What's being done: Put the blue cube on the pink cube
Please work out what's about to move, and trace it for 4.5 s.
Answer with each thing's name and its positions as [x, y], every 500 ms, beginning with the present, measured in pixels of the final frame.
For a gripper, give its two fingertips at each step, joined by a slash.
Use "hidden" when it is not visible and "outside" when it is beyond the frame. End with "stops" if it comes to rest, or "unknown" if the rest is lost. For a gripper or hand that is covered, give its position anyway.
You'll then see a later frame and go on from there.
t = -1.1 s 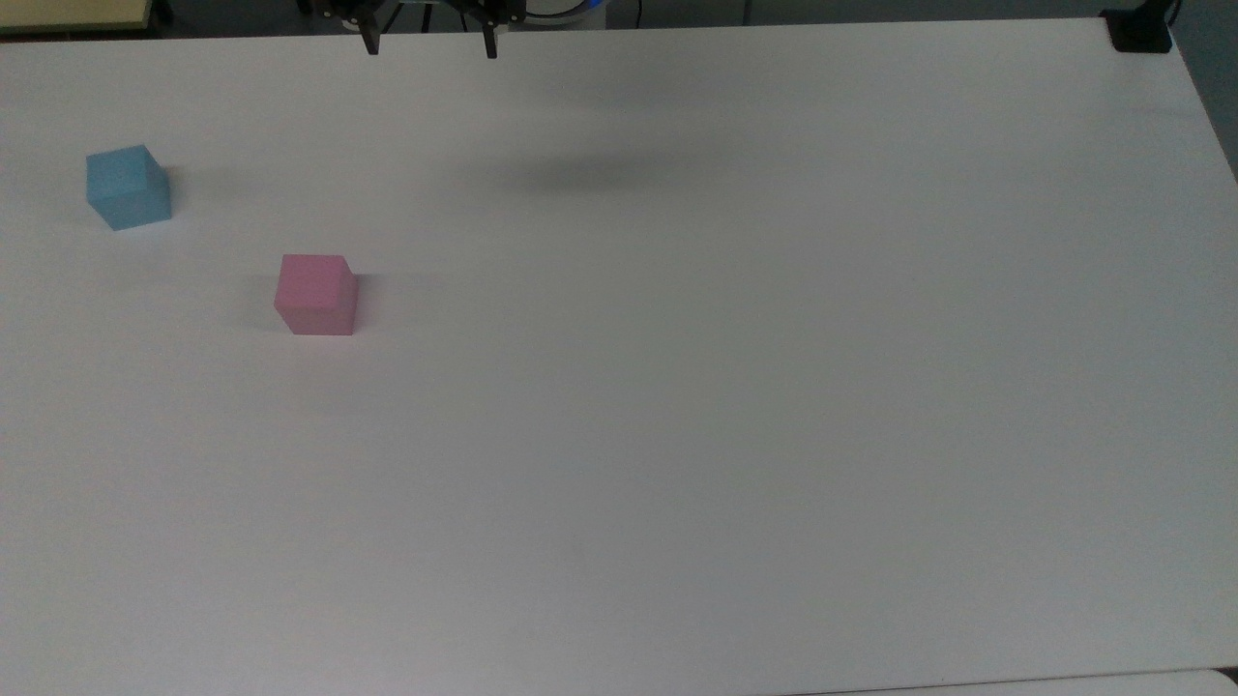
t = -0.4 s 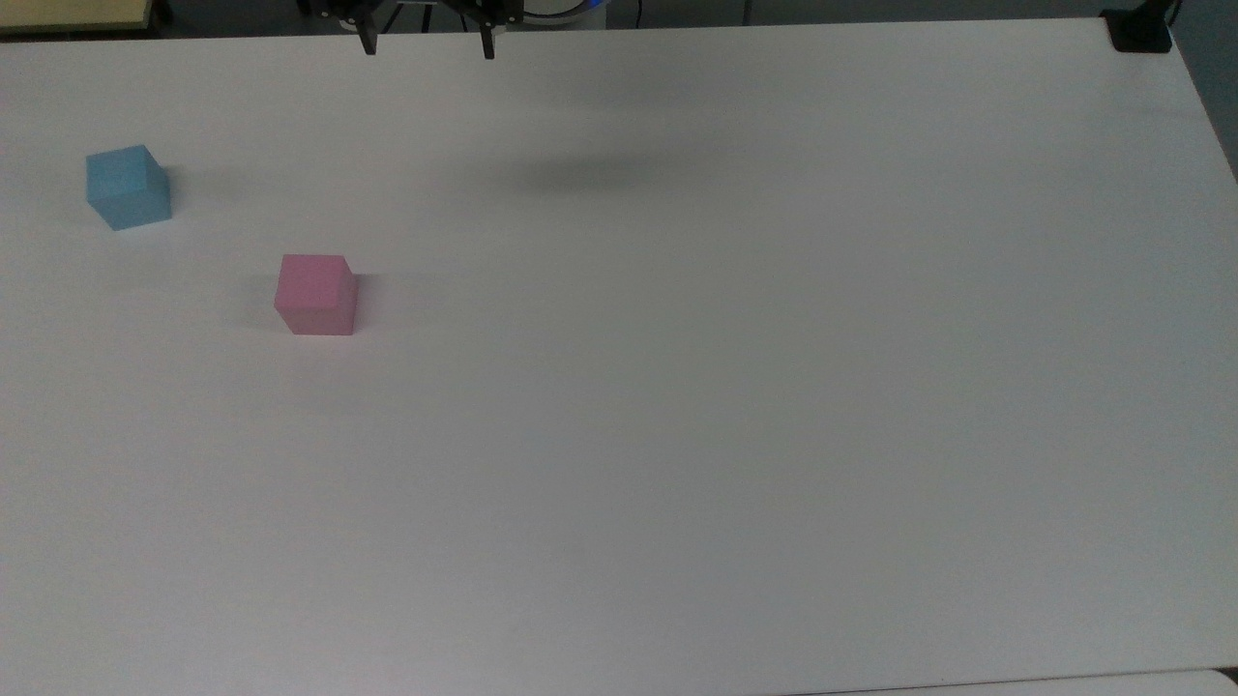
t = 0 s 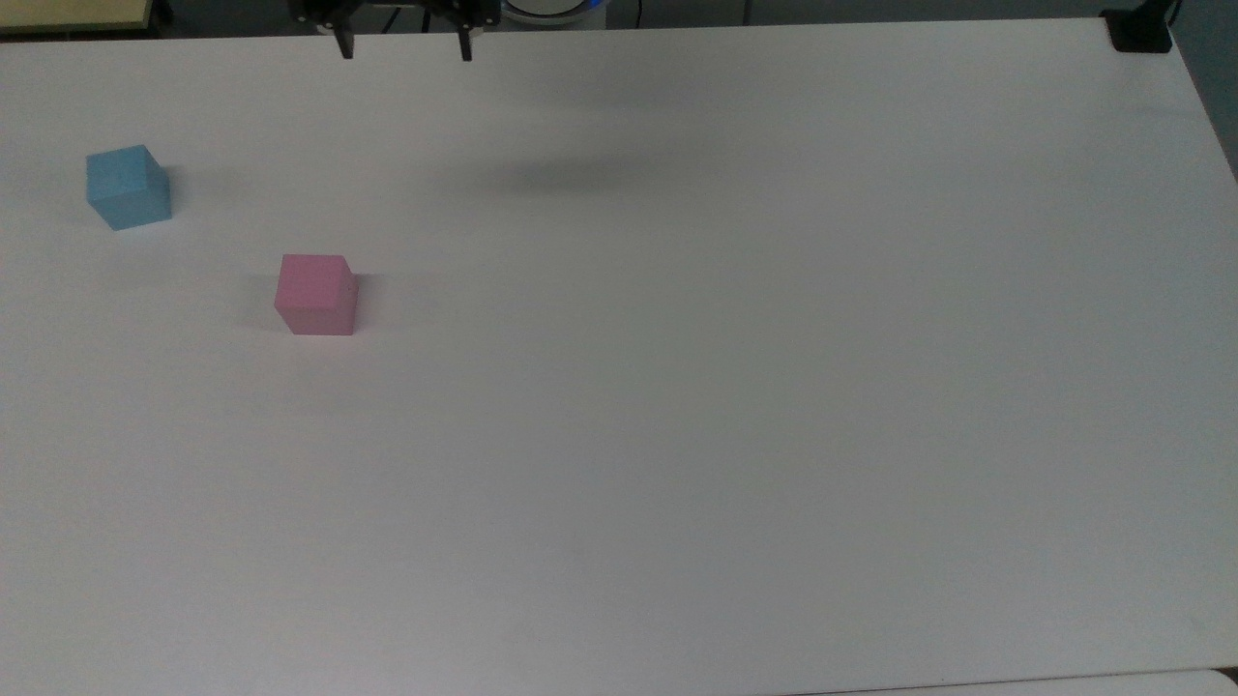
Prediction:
blue cube: [128, 188] [128, 188] [128, 188] [125, 190] [121, 194] [121, 201] [187, 220] [278, 257] [291, 257] [304, 257]
gripper: [353, 47]/[462, 47] [158, 108]/[266, 122] [72, 142]/[173, 146] [59, 153]/[151, 153] [70, 174]/[154, 170] [78, 182]/[138, 181] [172, 211]/[231, 210] [256, 244]/[314, 242] [267, 243]/[324, 240] [261, 241]/[342, 236]

